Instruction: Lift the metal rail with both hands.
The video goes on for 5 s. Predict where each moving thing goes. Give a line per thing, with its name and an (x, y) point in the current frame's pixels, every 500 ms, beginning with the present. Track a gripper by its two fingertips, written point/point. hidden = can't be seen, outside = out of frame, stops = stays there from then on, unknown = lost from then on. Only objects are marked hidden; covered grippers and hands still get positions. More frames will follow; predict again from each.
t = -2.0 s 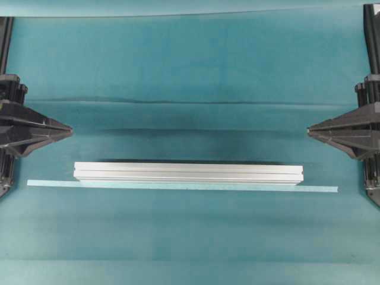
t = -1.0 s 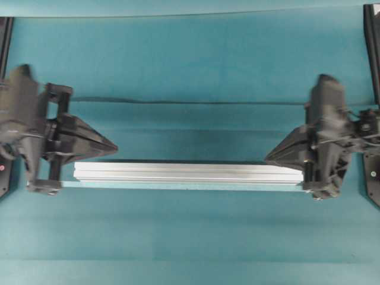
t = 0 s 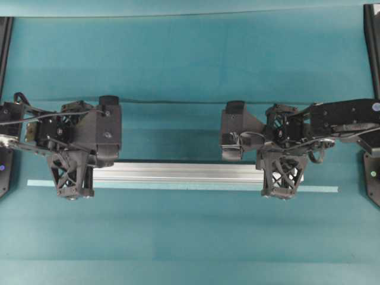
silver metal rail: (188, 173) (188, 173) (188, 173) (188, 173) (188, 173) (188, 173) (188, 173) (188, 173) (188, 171) (187, 165) (187, 159)
robot's left gripper: (120, 164)/(120, 164) (119, 158)/(118, 176) (123, 152)/(120, 193) (130, 156)/(127, 195) (138, 161)/(135, 198) (135, 161)/(133, 198) (135, 166)/(133, 194) (135, 171)/(134, 185) (135, 170)/(134, 184) (125, 162)/(124, 177) (122, 154)/(122, 170)
robot's right gripper: (257, 169)/(257, 167) (252, 190)/(254, 152) (251, 191)/(253, 153) (248, 192)/(251, 156) (251, 196)/(254, 161) (247, 197)/(250, 162) (248, 190)/(251, 164) (248, 184)/(249, 172) (248, 183)/(249, 172) (252, 176)/(253, 163) (260, 170)/(261, 157)

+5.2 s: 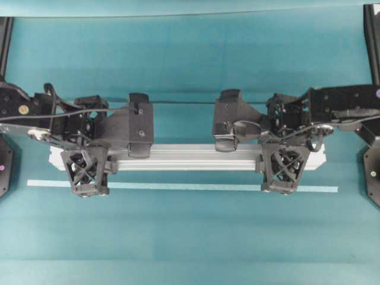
silver metal rail: (188, 157) (187, 148) (187, 140) (188, 133) (191, 126) (192, 122) (192, 122) (192, 137) (191, 148) (189, 156) (188, 161)
robot's left gripper: (122, 152)/(122, 168) (118, 140)/(118, 157) (115, 133)/(115, 151) (112, 125)/(112, 144) (112, 118)/(113, 138) (114, 115)/(114, 136) (114, 115)/(114, 135) (121, 132)/(121, 150) (126, 143)/(126, 160) (127, 151)/(127, 167) (131, 156)/(130, 171)
robot's right gripper: (262, 169)/(263, 155) (266, 158)/(267, 144) (271, 154)/(272, 139) (275, 149)/(277, 133) (284, 142)/(286, 125) (287, 140)/(289, 124) (285, 140)/(287, 123) (271, 153)/(273, 139) (268, 162)/(269, 149) (258, 168)/(260, 156) (253, 172)/(254, 159)

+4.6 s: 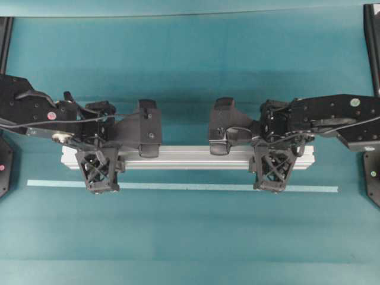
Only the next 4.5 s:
silver metal rail: (188, 157) (188, 162) (189, 166) (189, 170) stops
robot's left gripper: (127, 153)/(126, 168) (130, 157)/(130, 172) (130, 161)/(129, 175) (130, 165)/(129, 180) (130, 167)/(130, 181) (131, 168)/(131, 182) (132, 169)/(131, 183) (133, 168)/(132, 182) (133, 156)/(129, 192) (140, 140)/(137, 180)
robot's right gripper: (256, 169)/(257, 156) (252, 172)/(254, 160) (252, 177)/(253, 165) (252, 180)/(254, 169) (252, 182)/(253, 170) (252, 182)/(253, 170) (252, 183)/(253, 171) (249, 184)/(250, 171) (243, 194)/(247, 160) (241, 176)/(245, 138)

